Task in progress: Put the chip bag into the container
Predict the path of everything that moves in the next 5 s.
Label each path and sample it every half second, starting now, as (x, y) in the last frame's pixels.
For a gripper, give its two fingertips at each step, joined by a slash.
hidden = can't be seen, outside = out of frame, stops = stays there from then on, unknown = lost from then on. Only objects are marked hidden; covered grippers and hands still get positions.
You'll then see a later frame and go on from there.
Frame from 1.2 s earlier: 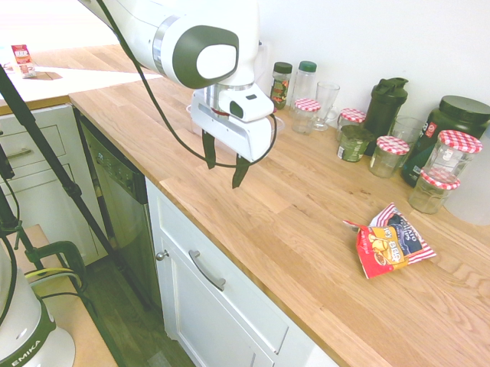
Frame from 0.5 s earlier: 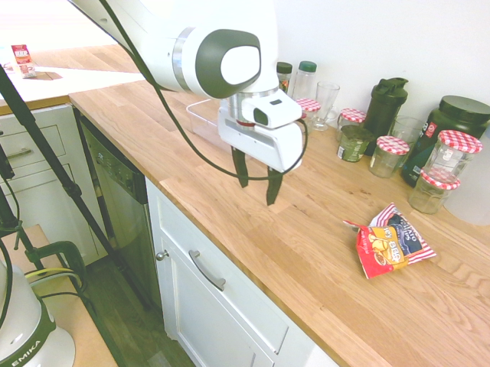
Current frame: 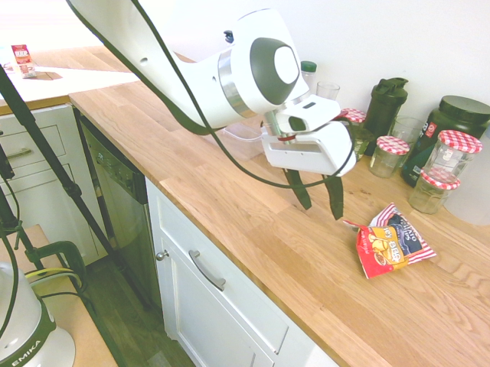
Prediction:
red and blue chip bag: (392, 242) (392, 240) (391, 240) (393, 241) (386, 224) (377, 203) (365, 176) (328, 119) (284, 89) (244, 99) (230, 109)
gripper: (340, 214)/(310, 205) (387, 234)/(352, 226) (385, 245)/(350, 236) (384, 248)/(355, 240) (376, 243)/(361, 239) (367, 229)/(367, 229) (366, 165)/(366, 165) (323, 102)/(323, 102) (276, 71)/(276, 71) (234, 81)/(234, 81) (220, 94)/(220, 94)

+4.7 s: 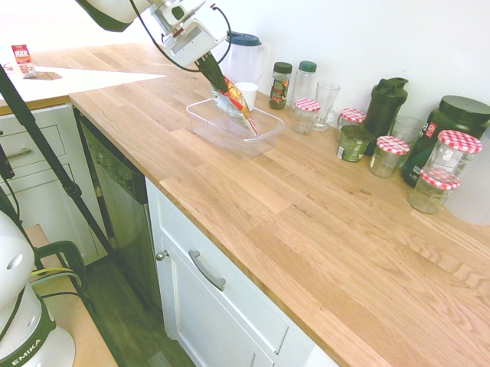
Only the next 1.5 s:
red and blue chip bag: (234, 104) (229, 112) (230, 118) (231, 121)
gripper: (226, 86)/(226, 86) (219, 95)/(219, 95) (217, 101)/(217, 101) (219, 102)/(219, 102)

